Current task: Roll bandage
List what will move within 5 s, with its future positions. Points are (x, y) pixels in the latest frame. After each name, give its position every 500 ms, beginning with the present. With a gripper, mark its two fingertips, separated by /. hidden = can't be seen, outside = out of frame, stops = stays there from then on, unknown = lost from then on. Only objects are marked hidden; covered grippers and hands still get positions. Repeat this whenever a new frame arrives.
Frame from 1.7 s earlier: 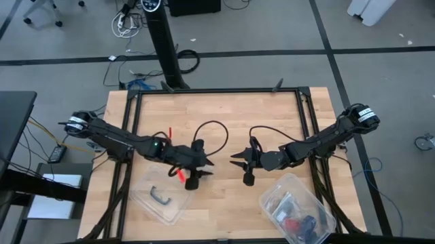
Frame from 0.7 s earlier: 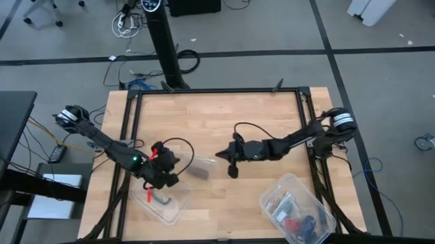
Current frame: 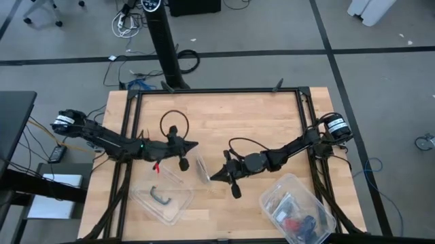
rolled bandage in clear bag: (203, 169) (206, 170) (206, 170) (205, 170) (205, 169) (203, 165) (203, 165) (203, 164) (205, 164) (205, 165) (211, 168)
robot's left gripper: (198, 144)/(198, 144) (198, 147)/(198, 148) (192, 165)/(192, 165) (188, 175)/(188, 175) (188, 175)/(188, 175) (189, 175)/(189, 175) (197, 183)/(196, 188) (198, 172)/(198, 180) (195, 174)/(195, 182) stops
robot's right gripper: (211, 179)/(211, 179) (216, 175)/(215, 170) (217, 167)/(213, 163) (211, 166)/(207, 164) (207, 170)/(206, 169) (205, 162)/(205, 162) (223, 158)/(222, 157) (210, 175)/(210, 175) (219, 174)/(219, 173) (206, 174)/(206, 173) (220, 172)/(220, 172)

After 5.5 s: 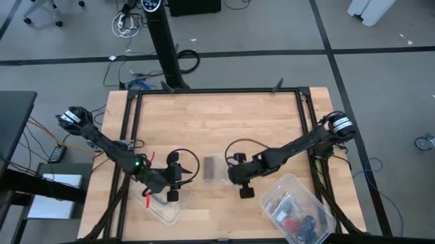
rolled bandage in clear bag: (217, 169) (220, 169) (221, 169) (220, 168) (218, 164) (216, 160) (210, 165) (203, 171) (196, 178) (197, 177) (199, 174)
robot's left gripper: (192, 174)/(192, 181) (195, 167)/(196, 175) (213, 176)/(211, 183) (223, 185)/(220, 191) (230, 177)/(228, 184) (227, 173)/(227, 175) (222, 162)/(222, 162) (208, 167)/(208, 167) (200, 175)/(200, 175) (200, 175)/(200, 175) (201, 170)/(201, 173)
robot's right gripper: (233, 179)/(232, 178) (231, 190)/(231, 181) (244, 179)/(245, 171) (252, 162)/(254, 154) (255, 154)/(258, 146) (255, 154)/(257, 146) (256, 157)/(258, 149) (234, 169)/(235, 160) (212, 176)/(211, 167) (208, 176)/(208, 176) (214, 171)/(214, 171)

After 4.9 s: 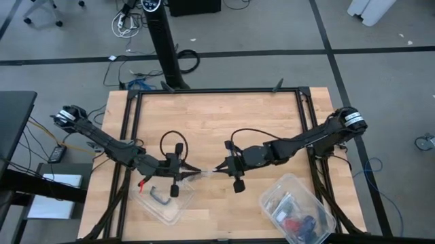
rolled bandage in clear bag: (198, 175) (201, 172) (203, 171) (204, 172) (204, 172) (204, 171) (205, 171) (205, 169) (203, 167) (203, 165) (203, 163)
robot's left gripper: (201, 170)/(201, 172) (206, 163)/(206, 171) (208, 158)/(208, 165) (209, 164)/(209, 164) (211, 164)/(211, 164) (211, 164)/(211, 164) (211, 164)/(211, 164) (212, 162)/(212, 162) (212, 160)/(212, 160) (209, 157)/(209, 157) (207, 157)/(207, 157)
robot's right gripper: (213, 172)/(213, 172) (213, 166)/(213, 166) (212, 165)/(212, 165) (212, 165)/(212, 165) (214, 164)/(214, 162) (215, 168)/(214, 162) (215, 166)/(214, 162) (215, 164)/(215, 163) (218, 163)/(218, 162) (224, 163)/(224, 163) (225, 162)/(225, 160)

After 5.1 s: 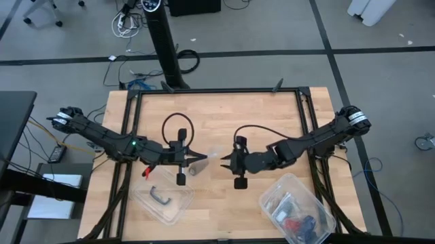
rolled bandage in clear bag: (203, 163) (203, 167) (202, 168) (202, 169) (202, 167) (201, 167) (208, 167) (211, 167) (209, 167) stops
robot's left gripper: (207, 157)/(207, 157) (207, 157)/(207, 157) (207, 157)/(207, 157) (207, 157)/(207, 157) (206, 159)/(206, 159) (206, 159)/(206, 159) (205, 161)/(205, 161) (206, 158)/(206, 163) (207, 149)/(207, 158) (210, 161)/(209, 170) (213, 157)/(213, 165)
robot's right gripper: (222, 164)/(223, 159) (216, 158)/(217, 151) (216, 154)/(216, 154) (221, 155)/(221, 155) (221, 163)/(222, 157) (216, 156)/(218, 147) (219, 158)/(219, 157) (222, 162)/(222, 162) (223, 166)/(223, 166) (223, 167)/(223, 167) (223, 164)/(223, 164)

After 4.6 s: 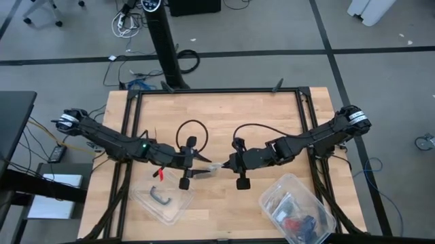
rolled bandage in clear bag: (207, 171) (207, 168) (207, 166) (206, 165) (206, 165) (206, 165) (207, 164) (206, 162) (208, 162) stops
robot's left gripper: (211, 162)/(209, 171) (213, 157)/(213, 164) (213, 162)/(213, 162) (213, 160)/(213, 160) (213, 158)/(213, 159) (213, 157)/(213, 157) (213, 155)/(213, 155) (212, 154)/(212, 154) (212, 153)/(212, 153) (212, 152)/(212, 152) (209, 150)/(209, 150)
robot's right gripper: (222, 167)/(222, 167) (223, 164)/(223, 164) (223, 163)/(223, 162) (222, 165)/(222, 157) (219, 165)/(219, 158) (219, 162)/(219, 161) (221, 164)/(221, 163) (223, 165)/(224, 164) (227, 168)/(227, 168) (232, 171)/(232, 170) (236, 173)/(236, 172)

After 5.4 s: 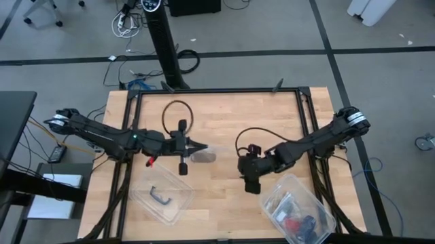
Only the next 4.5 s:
rolled bandage in clear bag: (207, 155) (207, 164) (212, 165) (226, 168) (250, 181) (277, 201) (289, 209) (276, 197) (264, 185) (252, 171)
clear plastic box of supplies: (297, 209) (297, 209) (297, 209) (297, 209) (297, 209) (297, 209) (293, 206) (283, 198) (273, 190) (260, 176)
robot's left gripper: (208, 148)/(208, 148) (208, 157)/(208, 157) (212, 157)/(212, 157) (212, 156)/(211, 159) (207, 151)/(206, 162) (207, 152)/(206, 162) (207, 153)/(206, 163) (207, 153)/(206, 163) (205, 152)/(204, 162) (202, 150)/(202, 160)
robot's right gripper: (241, 177)/(242, 167) (232, 170)/(234, 155) (223, 163)/(223, 162) (234, 166)/(234, 166) (270, 188)/(270, 188) (302, 207)/(302, 207) (309, 215)/(309, 215) (287, 203)/(287, 203) (259, 172)/(259, 172) (242, 152)/(242, 151)

